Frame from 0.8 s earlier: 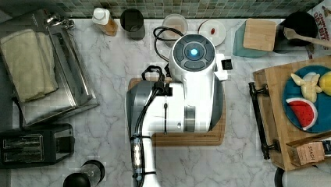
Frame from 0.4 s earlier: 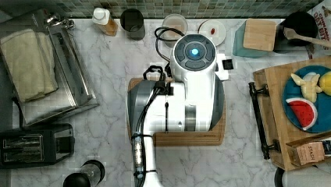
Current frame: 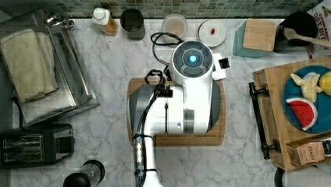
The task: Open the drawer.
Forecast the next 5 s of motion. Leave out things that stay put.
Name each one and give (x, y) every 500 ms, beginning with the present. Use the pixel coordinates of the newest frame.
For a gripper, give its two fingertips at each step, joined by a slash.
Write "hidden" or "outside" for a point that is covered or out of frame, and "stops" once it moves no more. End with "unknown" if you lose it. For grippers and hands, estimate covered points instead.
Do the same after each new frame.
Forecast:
gripper: (199, 90)/(176, 76) (206, 99)/(180, 100) (224, 103)/(200, 108) (253, 106)/(228, 112) (269, 110)/(244, 115) (274, 114)/(250, 121) (266, 113)/(243, 119) (266, 113)/(243, 115) (262, 117)/(241, 119) (262, 117)/(241, 120) (257, 117)/(235, 119)

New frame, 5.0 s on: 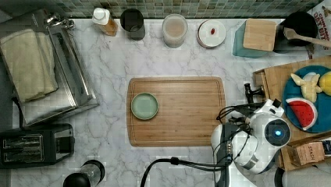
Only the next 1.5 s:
wooden drawer with black handle: (297, 114) (278, 118) (258, 122) (243, 124)
gripper: (257, 117)/(235, 119) (227, 116)/(206, 117) (202, 123)/(181, 126) (202, 123)/(181, 125)

